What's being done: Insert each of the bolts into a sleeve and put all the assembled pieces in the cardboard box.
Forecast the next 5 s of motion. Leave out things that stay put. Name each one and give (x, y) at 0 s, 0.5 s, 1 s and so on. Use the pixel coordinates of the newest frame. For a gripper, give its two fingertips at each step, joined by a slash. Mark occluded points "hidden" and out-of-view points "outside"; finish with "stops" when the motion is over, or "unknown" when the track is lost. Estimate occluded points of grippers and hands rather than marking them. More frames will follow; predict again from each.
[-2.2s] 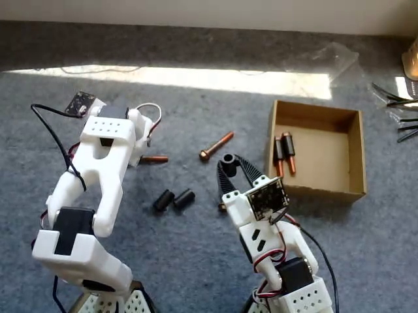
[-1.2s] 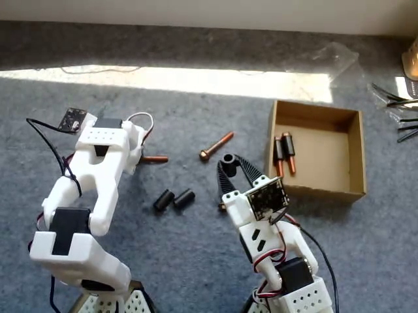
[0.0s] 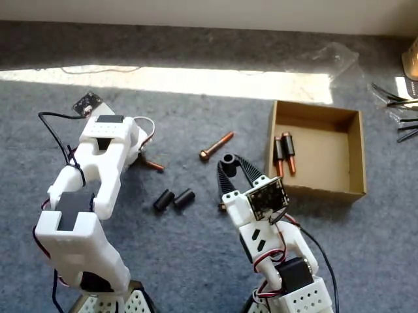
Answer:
copper hex bolt: (145, 162) (142, 165) (139, 166) (139, 165) (140, 165) (139, 165) (135, 164) stops

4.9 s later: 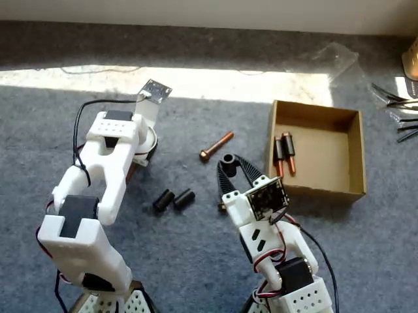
copper hex bolt: (134, 166) (138, 166) (139, 165) (135, 149) (132, 115) (137, 84) (151, 85) (171, 101) (179, 109) (174, 111) (193, 121)
black sleeve: (229, 165) (229, 165) (229, 165) (229, 165) (227, 166) (205, 169) (201, 169) (206, 168) stops
left gripper: (134, 155)/(142, 159) (134, 155)/(143, 156) (134, 155)/(143, 154) (129, 137)/(139, 136) (125, 97)/(136, 96) (130, 78)/(144, 75) (144, 82)/(160, 81) (164, 97)/(180, 100) (172, 105)/(188, 108) (168, 107)/(184, 107) (187, 118)/(203, 119)
right gripper: (219, 162)/(236, 155) (219, 162)/(236, 155) (219, 162)/(236, 155) (219, 162)/(236, 155) (217, 163)/(234, 156) (195, 166)/(211, 158) (191, 167)/(206, 158) (196, 166)/(211, 158) (198, 166)/(214, 158) stops

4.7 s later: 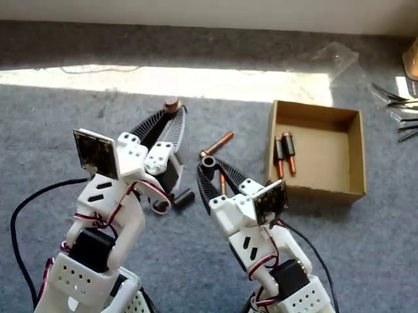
copper hex bolt: (172, 112) (203, 126) (203, 126) (204, 126) (204, 125) (205, 129) (208, 137) (211, 148) (208, 149) (208, 155) (208, 155)
left gripper: (167, 108)/(183, 106) (197, 123)/(213, 126) (197, 123)/(213, 126) (197, 122)/(213, 126) (198, 121)/(213, 125) (199, 126)/(214, 129) (202, 135)/(217, 137) (205, 146)/(220, 148) (201, 146)/(216, 149) (201, 153)/(216, 155) (201, 153)/(216, 155)

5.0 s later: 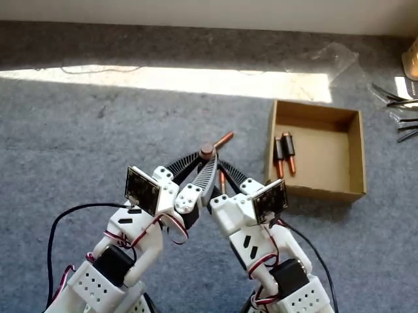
copper hex bolt: (208, 155) (213, 160) (228, 160) (267, 155) (287, 146) (299, 151) (301, 156) (302, 160) (302, 160) (302, 160) hidden
black sleeve: (208, 166) (212, 165) (227, 164) (267, 158) (287, 145) (299, 145) hidden hidden (302, 154) (302, 154) hidden
left gripper: (201, 153)/(216, 155) (201, 146)/(229, 158) (187, 139)/(215, 149) (144, 125)/(161, 127) (100, 144)/(104, 144) (105, 173)/(109, 173) (106, 192)/(109, 192) (106, 211)/(110, 211) stops
right gripper: (200, 166)/(216, 159) (203, 164)/(219, 158) (218, 162)/(235, 158) (258, 155)/(275, 154) (278, 146)/(295, 144) (292, 147)/(307, 146) (293, 151)/(308, 150) (295, 155)/(309, 154) (299, 148)/(316, 148) (296, 147)/(314, 146) (292, 144)/(311, 143)

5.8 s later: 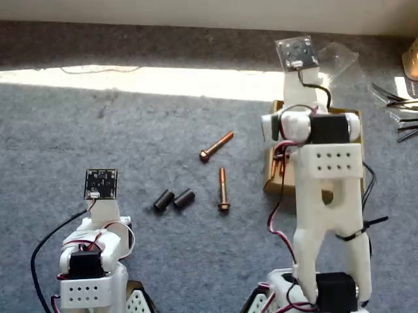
right gripper: (285, 141)/(305, 138) (274, 139)/(297, 135) (272, 167)/(295, 162) (272, 168)/(294, 163) (269, 166)/(291, 161) (263, 158)/(285, 153) (219, 179)/(235, 165) (210, 189)/(217, 172) (205, 196)/(207, 177) (203, 199)/(203, 179) (199, 200)/(198, 181)

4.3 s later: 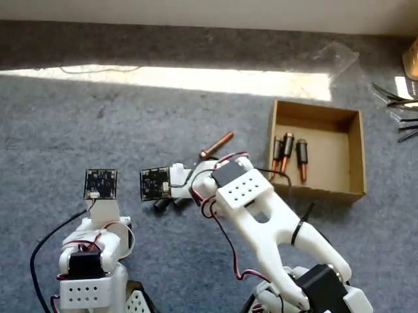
black sleeve: (184, 199) (184, 199) (184, 199) hidden hidden hidden hidden (215, 155) (251, 153) (264, 159) (272, 166)
left gripper: (106, 211)/(110, 211) (106, 211)/(110, 211) (91, 212)/(95, 211) (78, 215)/(82, 214) (78, 215)/(82, 214) (78, 215)/(82, 214) (78, 215)/(82, 214) (78, 215)/(82, 214) (76, 206)/(80, 205) (77, 203)/(81, 203) (80, 201)/(84, 202)
right gripper: (206, 197)/(207, 177) (199, 201)/(198, 181) (198, 199)/(197, 179) (186, 206)/(182, 186) (188, 207)/(181, 189) (189, 204)/(184, 190) (199, 183)/(202, 171) (210, 160)/(223, 149) (241, 154)/(259, 149) (254, 158)/(273, 154) (262, 163)/(281, 162)

